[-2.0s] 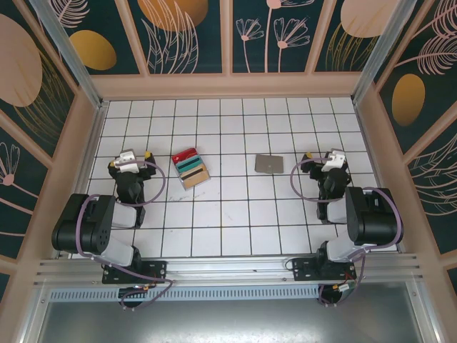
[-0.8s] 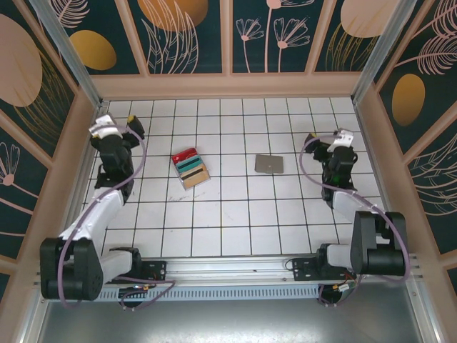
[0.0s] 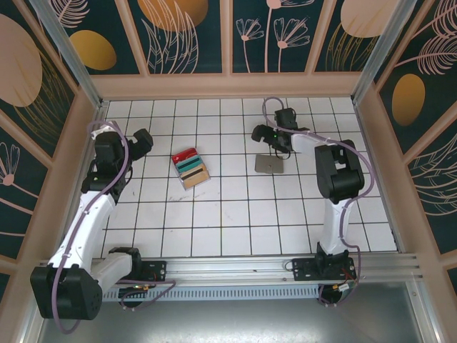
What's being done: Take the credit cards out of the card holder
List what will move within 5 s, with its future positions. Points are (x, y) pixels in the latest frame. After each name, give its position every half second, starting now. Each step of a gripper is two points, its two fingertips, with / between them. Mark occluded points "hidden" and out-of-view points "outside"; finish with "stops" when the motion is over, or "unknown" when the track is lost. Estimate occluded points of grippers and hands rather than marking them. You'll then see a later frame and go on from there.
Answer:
grey card holder wallet: (269, 164) (266, 166) (243, 177) (243, 176) (243, 176) (244, 176) (244, 177) stops
robot's left gripper: (121, 147)/(143, 134) (127, 150)/(148, 138) (134, 151)/(154, 138) (169, 154)/(187, 148) (221, 164)/(232, 165) (236, 171)/(244, 173) (236, 171)/(243, 174) (239, 171)/(239, 171) (242, 180)/(242, 180) (240, 181)/(241, 181) (236, 171)/(236, 171)
robot's right gripper: (256, 136)/(275, 144) (253, 150)/(272, 157) (234, 174)/(255, 180) (243, 165)/(265, 171) (269, 164)/(289, 173) (276, 165)/(295, 175) (276, 166)/(295, 176) (272, 169)/(290, 178) (256, 177)/(264, 183) (254, 179)/(254, 179) (252, 176)/(263, 184)

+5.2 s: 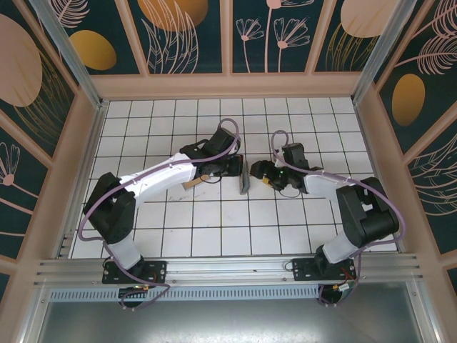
grey card holder wallet: (244, 178) (243, 181) (241, 182) (241, 182) (241, 185) (241, 189) stops
robot's left gripper: (239, 168)/(240, 168) (236, 170)/(236, 170) (213, 177)/(214, 177) (213, 179)/(213, 179) (220, 187)/(221, 187) (217, 187)/(223, 187) (220, 178)/(232, 177) (222, 191)/(232, 190) (227, 192)/(236, 191) (232, 193)/(244, 192) (245, 186)/(256, 186)
robot's right gripper: (251, 172)/(263, 180) (249, 175)/(259, 180) (251, 183)/(257, 185) (253, 182)/(253, 182) (252, 180)/(252, 180) (259, 183)/(259, 183) (261, 192)/(261, 192) stops

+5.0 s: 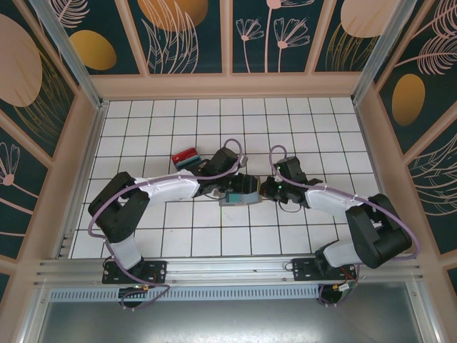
robot's left gripper: (245, 186)/(256, 186) (223, 187)/(228, 186) (222, 189)/(224, 189) (225, 192)/(226, 192) stops
robot's right gripper: (261, 191)/(261, 191) (260, 183)/(266, 186) (246, 179)/(250, 180) (241, 186)/(244, 188) (240, 190)/(243, 191) (241, 190)/(241, 191) (246, 189)/(246, 189) (246, 188)/(248, 189) (244, 188)/(247, 190) (242, 190)/(244, 191) (243, 191)/(243, 191)

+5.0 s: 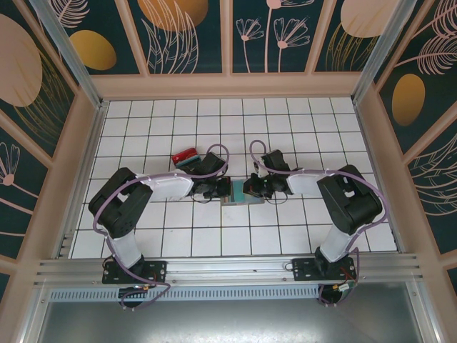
teal credit card: (238, 191) (243, 191) (248, 190) (254, 183) (256, 172) (249, 160) (247, 155) (247, 156) (245, 156) stops
robot's left gripper: (228, 192)/(228, 192) (229, 191)/(229, 191) (229, 191)/(229, 191) (228, 191)/(229, 191) (221, 178)/(230, 178) (230, 163)/(236, 160) (234, 160)/(237, 156) (232, 157)/(235, 153) (235, 157)/(238, 153) (232, 161)/(236, 157) (235, 155)/(236, 154)
robot's right gripper: (243, 191)/(243, 191) (247, 191)/(247, 191) (251, 190)/(251, 190) (264, 185)/(264, 185) (263, 171)/(263, 171) (255, 155)/(255, 155) (254, 153)/(255, 153) (255, 156)/(255, 156) (252, 155)/(252, 155) (251, 154)/(251, 154) (249, 156)/(249, 156)

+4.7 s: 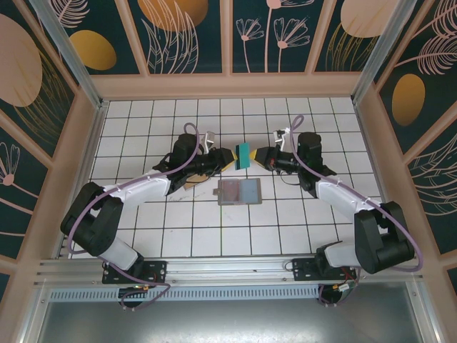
robot's left gripper: (233, 160)/(236, 157) (236, 154)/(236, 153) (228, 151)/(229, 151) (204, 157)/(204, 157) (195, 159)/(195, 160) (193, 163)/(194, 164) (192, 161)/(192, 162) (187, 163)/(187, 164) (185, 163)/(185, 163) (189, 164)/(189, 164) (186, 156)/(189, 165)
robot's right gripper: (250, 155)/(250, 155) (248, 156)/(250, 159) (246, 154)/(257, 163) (250, 149)/(262, 156) (255, 148)/(268, 155) stops

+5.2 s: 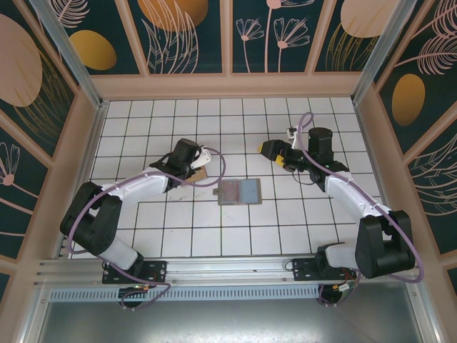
robot's left gripper: (183, 153)/(187, 162) (181, 135)/(191, 147) (183, 139)/(195, 142) (201, 182)/(211, 180) (217, 195)/(226, 193) (222, 194)/(232, 192) (226, 194)/(237, 192) (229, 194)/(245, 193) (231, 192)/(247, 190) (225, 188)/(239, 187) (221, 193)/(224, 193)
robot's right gripper: (259, 149)/(270, 157) (259, 149)/(270, 156) (248, 167)/(258, 170) (256, 185)/(258, 186) (260, 191)/(262, 192) (260, 191)/(262, 191) (260, 191)/(261, 191) (259, 191)/(262, 191) (261, 186)/(268, 188) (255, 172)/(263, 175) (243, 174)/(246, 175)

